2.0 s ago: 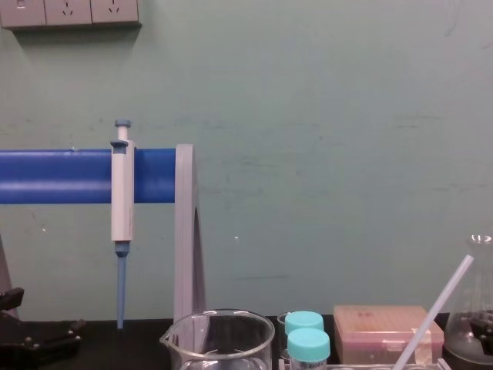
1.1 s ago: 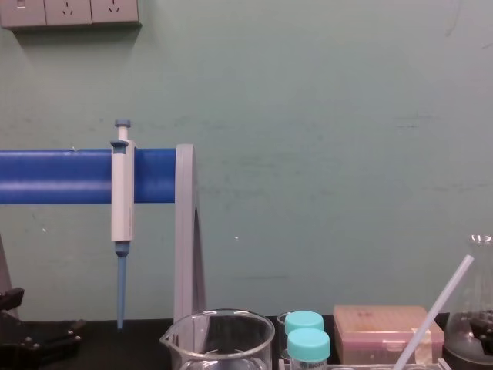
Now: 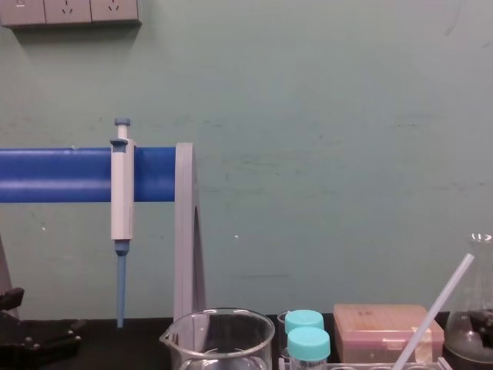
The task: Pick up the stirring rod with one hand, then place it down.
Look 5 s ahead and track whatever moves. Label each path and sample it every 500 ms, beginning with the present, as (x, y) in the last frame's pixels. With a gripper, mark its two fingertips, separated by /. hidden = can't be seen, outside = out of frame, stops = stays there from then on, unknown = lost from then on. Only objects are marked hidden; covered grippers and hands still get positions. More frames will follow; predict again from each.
white stirring rod: (411, 348) (411, 348) (411, 348) (411, 348) (411, 348) (411, 348) (411, 348) (409, 339) (407, 330) (406, 284) (406, 230)
right gripper: (491, 316)/(471, 320) (485, 311)/(470, 301) (446, 331)/(467, 325) (414, 288)/(463, 288) (396, 296)/(443, 297) (400, 296)/(438, 297) (406, 297)/(432, 297) (408, 289)/(424, 288) (407, 280)/(416, 279) (404, 238)/(412, 236) (400, 187)/(408, 185)

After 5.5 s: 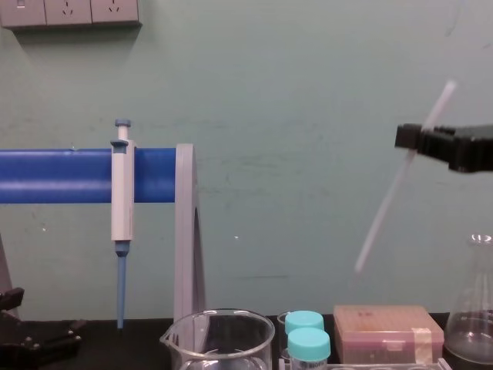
white stirring rod: (405, 177) (415, 169) (417, 169) (417, 175) (418, 180) (418, 187) (418, 187) (421, 188) (422, 189) (425, 190) (427, 190)
right gripper: (397, 136)/(405, 133) (407, 128)/(416, 126) (409, 128)/(418, 126) (409, 133)/(417, 131) (409, 138)/(417, 136) (410, 143)/(418, 141) (410, 144)/(418, 142) (412, 144)/(420, 143) (414, 146)/(421, 143) (417, 146)/(424, 143) (418, 146)/(426, 144)

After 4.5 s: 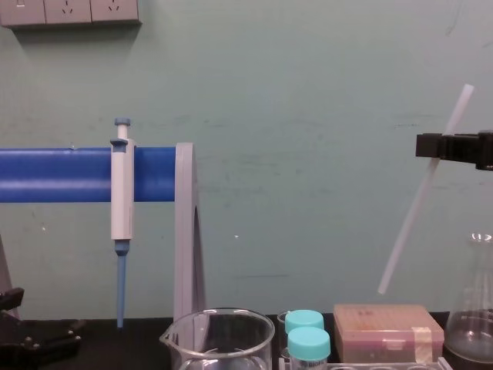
white stirring rod: (425, 190) (427, 190) (428, 190) (427, 194) (422, 206) (418, 239) (410, 262) (401, 281) (395, 303) (396, 319) (397, 327)
right gripper: (417, 146)/(424, 143) (418, 146)/(426, 144) (420, 146)/(428, 144) (418, 150)/(425, 148) (412, 161)/(420, 159) (406, 192)/(412, 189) (396, 215)/(402, 212) (384, 232)/(391, 228) (378, 255)/(385, 251) (378, 270)/(384, 266) (379, 278)/(385, 273)

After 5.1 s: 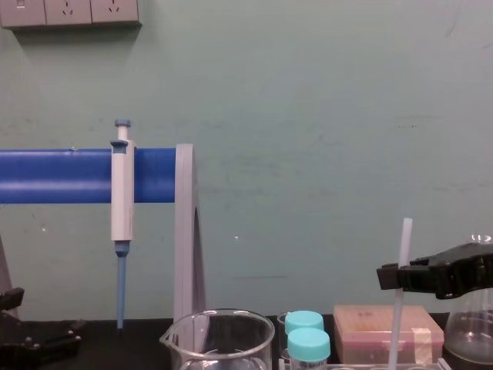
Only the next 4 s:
white stirring rod: (397, 328) (396, 328) (403, 340) (407, 340) (409, 341) (412, 342) (412, 348) stops
right gripper: (379, 279)/(385, 274) (378, 278)/(385, 274) (366, 283)/(387, 270) (360, 287)/(395, 267) (374, 291)/(411, 271) (388, 294)/(427, 275) (423, 309)/(464, 288) (468, 316)/(488, 297) outside

